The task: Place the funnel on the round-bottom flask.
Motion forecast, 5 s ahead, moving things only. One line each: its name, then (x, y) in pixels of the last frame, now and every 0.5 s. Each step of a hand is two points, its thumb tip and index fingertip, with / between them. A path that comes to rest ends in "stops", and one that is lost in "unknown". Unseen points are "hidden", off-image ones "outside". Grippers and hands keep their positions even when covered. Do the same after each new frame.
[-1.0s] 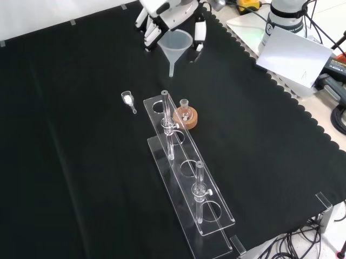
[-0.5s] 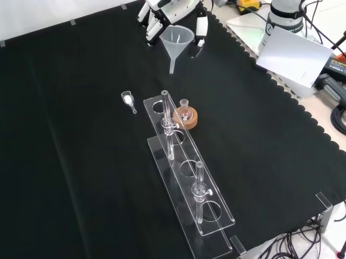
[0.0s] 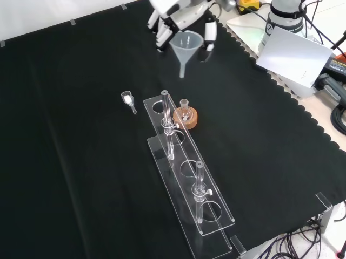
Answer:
translucent plastic funnel: (185, 49) (209, 54) (202, 60) (196, 67) (189, 73) (187, 73) (184, 74) (184, 74) (183, 77) (183, 80) (182, 81)
white five-fingered robot hand: (203, 59)/(160, 50) (229, 64)/(184, 56) (221, 71)/(179, 64) (214, 77)/(173, 72) (206, 84)/(167, 80) (204, 84)/(165, 80) (201, 84)/(162, 81) (200, 85)/(163, 82) (200, 88)/(162, 85) (200, 91)/(161, 87) (199, 91)/(161, 89)

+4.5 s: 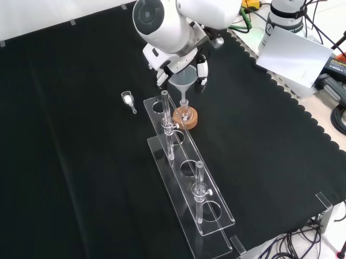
translucent plastic funnel: (183, 80) (182, 81) (182, 82) (181, 83) (181, 85) (181, 88) (181, 89) stops
white five-fingered robot hand: (200, 91)/(161, 87) (199, 91)/(161, 89) (198, 92)/(160, 90) (198, 92)/(160, 92) (197, 95)/(160, 94) (197, 97)/(160, 96) stops

